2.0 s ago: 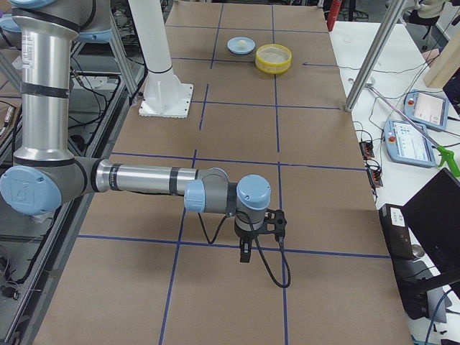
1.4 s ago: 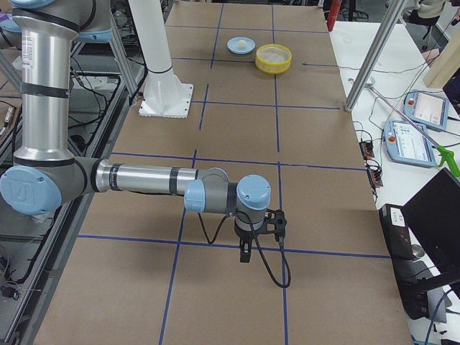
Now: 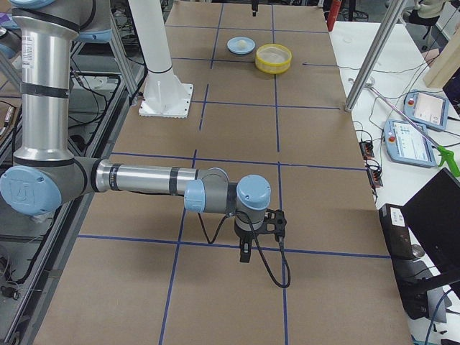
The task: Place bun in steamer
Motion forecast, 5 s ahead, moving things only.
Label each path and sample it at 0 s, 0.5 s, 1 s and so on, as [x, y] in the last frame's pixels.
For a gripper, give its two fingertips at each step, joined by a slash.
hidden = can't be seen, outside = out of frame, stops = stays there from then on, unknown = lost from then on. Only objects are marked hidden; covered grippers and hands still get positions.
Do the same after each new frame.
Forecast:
white bun: [241, 44] [241, 44] [241, 44] [241, 44] [241, 44] [241, 44] [247, 40] [254, 35] [267, 42] [275, 48] [273, 52]
robot's left gripper: [255, 16]/[253, 20] [246, 35]/[246, 40] [243, 40]/[243, 47] [240, 44]/[241, 50] [239, 47]/[239, 52] [239, 49]/[239, 50] [241, 44]/[241, 44] [252, 41]/[252, 41] [267, 45]/[267, 46] [272, 56]/[272, 57] [270, 62]/[270, 63]

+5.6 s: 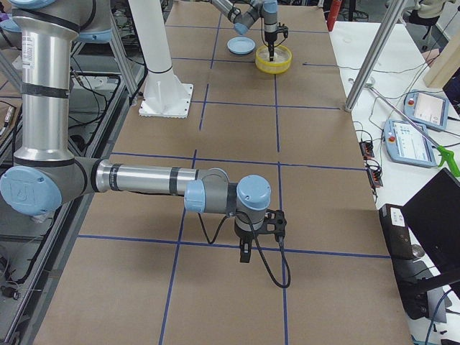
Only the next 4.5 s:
robot's left gripper: [270, 61]/[270, 64] [269, 59]/[270, 64] [271, 55]/[272, 61] [277, 34]/[277, 40] [274, 6]/[272, 13] outside outside stops

